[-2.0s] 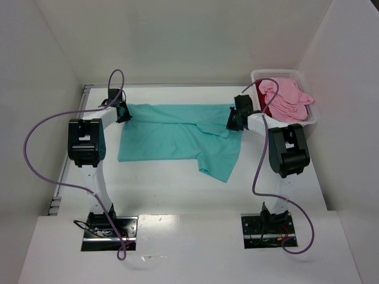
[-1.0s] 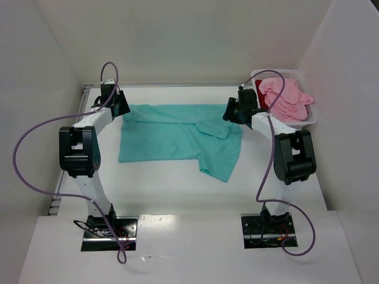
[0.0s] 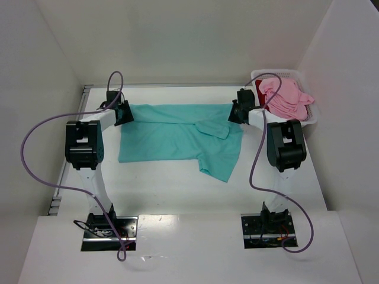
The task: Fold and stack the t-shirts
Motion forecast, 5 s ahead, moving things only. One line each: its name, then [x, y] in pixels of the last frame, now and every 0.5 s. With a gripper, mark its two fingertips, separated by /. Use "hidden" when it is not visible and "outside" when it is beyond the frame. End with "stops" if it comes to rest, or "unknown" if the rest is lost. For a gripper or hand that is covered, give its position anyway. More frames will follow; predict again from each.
robot's left gripper: [123, 122]/[132, 119] [116, 121]/[132, 114] [123, 128]/[139, 120] [136, 122]/[152, 117] [137, 132]/[154, 126] [133, 141]/[149, 131] [129, 142]/[144, 129] [126, 152]/[140, 139] [121, 157]/[133, 142] [121, 157]/[132, 142] [118, 163]/[129, 148]
robot's right gripper: [229, 119]/[231, 120] [230, 114]/[245, 120] [227, 111]/[242, 121] [229, 110]/[244, 120] [235, 127]/[249, 138] [234, 132]/[247, 144] [228, 144]/[242, 157] [230, 158]/[244, 171] [230, 161]/[241, 171] [231, 163]/[234, 166] [233, 164]/[233, 164]

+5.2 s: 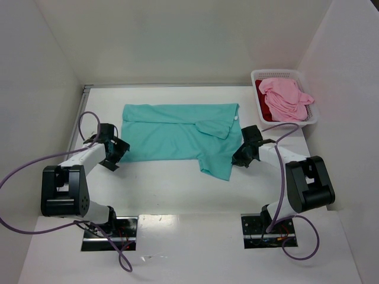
teal t-shirt: [185, 135] [185, 135] [185, 135] [185, 134] [184, 130] [181, 124] [180, 123] [179, 122] [178, 121] stops
robot's left gripper: [118, 166]/[127, 151] [119, 164]/[125, 154] [122, 158]/[122, 158] [122, 159]/[122, 159] [120, 137]/[120, 137] [121, 126]/[121, 126] [121, 125]/[121, 125] [120, 118]/[120, 118] [122, 120]/[122, 120] [118, 120]/[121, 116] [113, 115]/[125, 105]
robot's right gripper: [233, 163]/[233, 163] [233, 162]/[233, 162] [233, 162]/[233, 162] [233, 160]/[233, 160] [233, 144]/[233, 144] [235, 124]/[235, 124] [232, 120]/[232, 120] [230, 117]/[230, 117] [228, 114]/[228, 114] [227, 114]/[227, 114] [223, 109]/[234, 118]

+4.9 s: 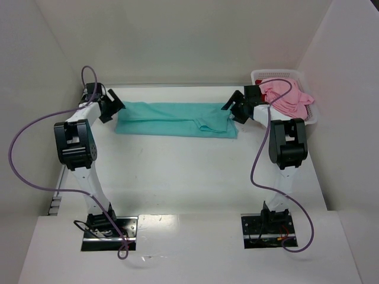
robot's left gripper: [113, 118]/[125, 108] [131, 103]/[145, 98] [131, 107]/[146, 102] [135, 111]/[150, 107] [142, 112]/[156, 109] [143, 115]/[157, 112] [144, 114]/[160, 113] [132, 102]/[146, 110] [130, 103]/[140, 115] [134, 111]/[142, 124] [135, 112]/[143, 124]
robot's right gripper: [223, 109]/[233, 118] [221, 114]/[231, 122] [221, 124]/[226, 127] [218, 111]/[219, 112] [217, 101]/[220, 103] [219, 103]/[227, 109] [218, 108]/[227, 114] [220, 116]/[228, 120] [221, 119]/[229, 123] [220, 118]/[231, 123] [220, 114]/[232, 121]

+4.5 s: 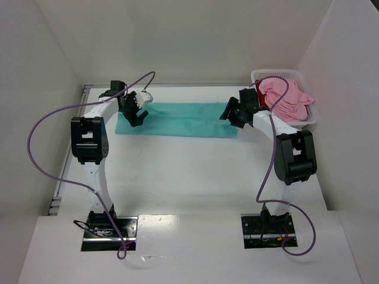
teal t-shirt: [176, 120] [176, 120] [179, 123] [190, 132] [196, 143] [197, 149] [198, 150] [196, 150] [192, 149] stops
robot's left gripper: [134, 111]/[142, 124] [135, 112]/[143, 124] [137, 122]/[146, 132] [156, 141]/[167, 150] [169, 164]/[182, 172] [175, 179]/[190, 187] [184, 184]/[199, 192] [191, 187]/[206, 195] [183, 180]/[201, 187] [164, 158]/[184, 158] [151, 152]/[169, 152]
robot's right gripper: [220, 118]/[231, 123] [220, 114]/[232, 121] [218, 106]/[232, 114] [218, 100]/[233, 107] [221, 109]/[236, 117] [215, 120]/[231, 126] [206, 117]/[221, 122] [182, 115]/[197, 118] [180, 111]/[195, 114] [193, 98]/[210, 102] [199, 124]/[216, 127]

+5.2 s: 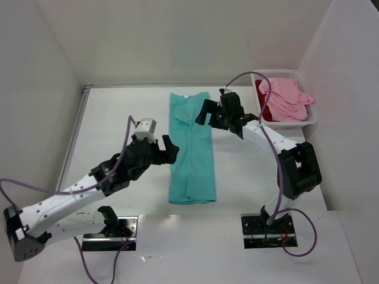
robot's left gripper: [158, 146]/[178, 147] [170, 137]/[188, 140] [168, 146]/[185, 148] [163, 163]/[179, 162] [167, 185]/[185, 186] [165, 186]/[183, 185] [162, 196]/[179, 194] [162, 198]/[179, 195] [170, 198]/[184, 195] stops
robot's right gripper: [197, 120]/[213, 124] [201, 118]/[217, 122] [210, 138]/[226, 143] [217, 158]/[231, 164] [217, 168]/[231, 175] [213, 178]/[227, 184] [212, 187]/[225, 192] [212, 192]/[221, 196] [212, 193]/[219, 197] [210, 196]/[216, 199] [211, 196]/[215, 198]

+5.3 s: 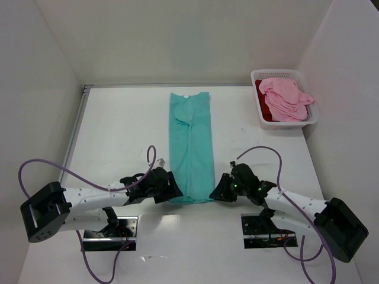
teal t-shirt: [191, 149] [191, 149] [191, 149] [189, 147] [188, 138] [190, 132] [192, 127] stops
robot's left gripper: [170, 198]/[182, 194] [164, 202]/[174, 198] [173, 199]/[176, 197] [169, 198]/[169, 198] [168, 175]/[168, 175] [170, 150]/[170, 150] [175, 134]/[175, 134] [174, 131]/[174, 131] [170, 129]/[179, 128] [160, 118]/[175, 117] [164, 132]/[179, 131]
robot's right gripper: [210, 196]/[213, 197] [209, 194]/[212, 196] [210, 194]/[211, 195] [207, 187]/[207, 187] [204, 172]/[204, 172] [210, 146]/[210, 146] [210, 132]/[210, 132] [208, 128]/[208, 128] [205, 123]/[207, 124] [202, 114]/[211, 119] [206, 121]/[215, 126]

